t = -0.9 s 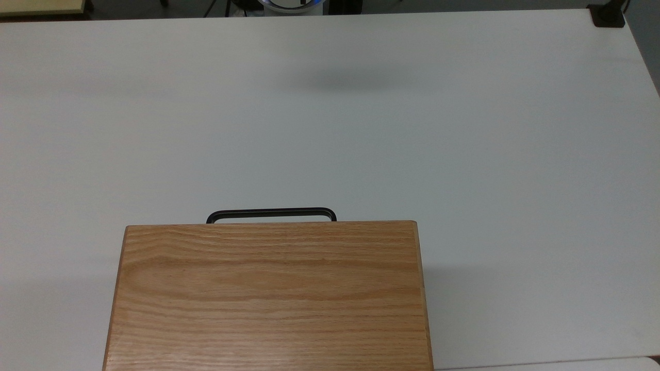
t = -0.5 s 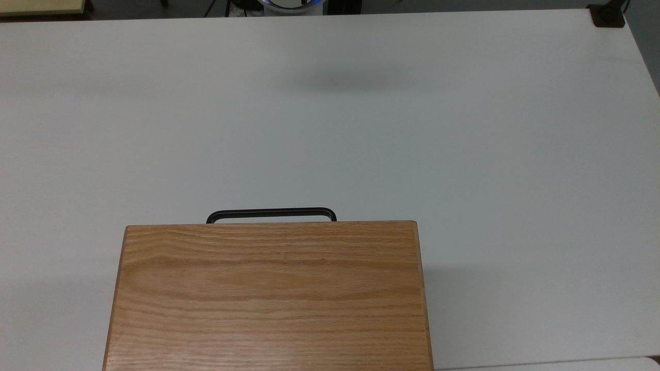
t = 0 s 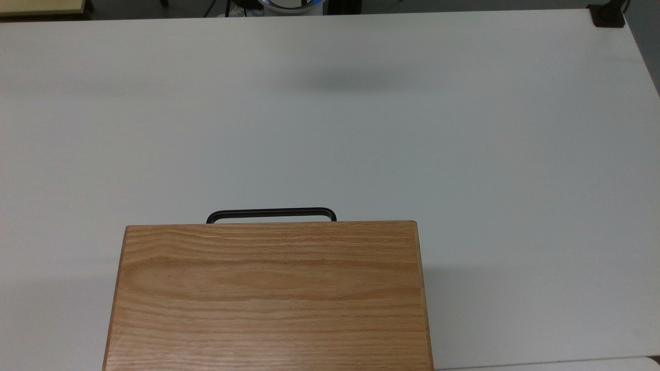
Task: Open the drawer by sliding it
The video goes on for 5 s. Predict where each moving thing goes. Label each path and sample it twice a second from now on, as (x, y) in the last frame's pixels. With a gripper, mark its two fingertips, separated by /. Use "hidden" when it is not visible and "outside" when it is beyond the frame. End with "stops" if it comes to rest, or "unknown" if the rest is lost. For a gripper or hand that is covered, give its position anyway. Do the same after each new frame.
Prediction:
wooden drawer with black handle: (272, 309) (272, 309) (272, 309) (272, 309) (273, 308) (275, 296) (282, 246) (288, 185) (288, 158) stops
gripper: outside/(302, 0) (245, 17)/(303, 26) (270, 115)/(285, 140) (255, 179)/(253, 196) (246, 204)/(241, 220) (251, 213)/(249, 218) (258, 171)/(258, 176) (272, 92)/(273, 98) (275, 58)/(282, 70) outside/(288, 15) outside

